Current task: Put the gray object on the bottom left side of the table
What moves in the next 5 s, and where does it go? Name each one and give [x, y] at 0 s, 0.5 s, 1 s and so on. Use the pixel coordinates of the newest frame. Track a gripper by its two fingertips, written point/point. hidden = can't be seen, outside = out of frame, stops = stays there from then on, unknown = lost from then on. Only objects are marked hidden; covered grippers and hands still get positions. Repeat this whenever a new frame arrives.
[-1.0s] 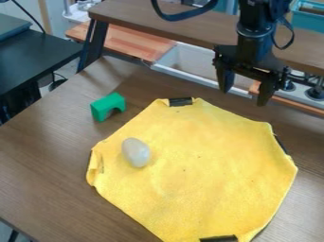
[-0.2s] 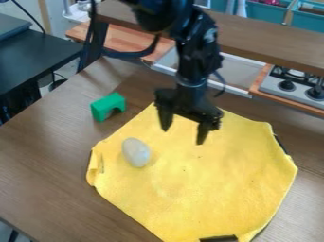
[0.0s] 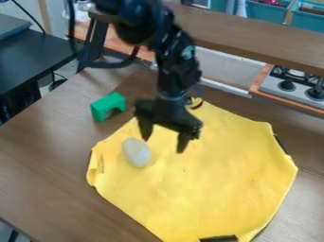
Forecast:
gray egg: [136, 152] [136, 152] [136, 152] [136, 152] [140, 153] [130, 137] [120, 121] [82, 144] [44, 168] [52, 164] [59, 161]
black robot gripper: [146, 140]/[180, 153] [120, 149]/[157, 152] [113, 151]/[149, 145] [120, 156]/[154, 149] [125, 166]/[158, 160] [115, 151]/[149, 142] [105, 136]/[140, 125] [67, 158]/[102, 150] [29, 180]/[64, 175] [36, 182]/[72, 176] [47, 162]/[84, 156]

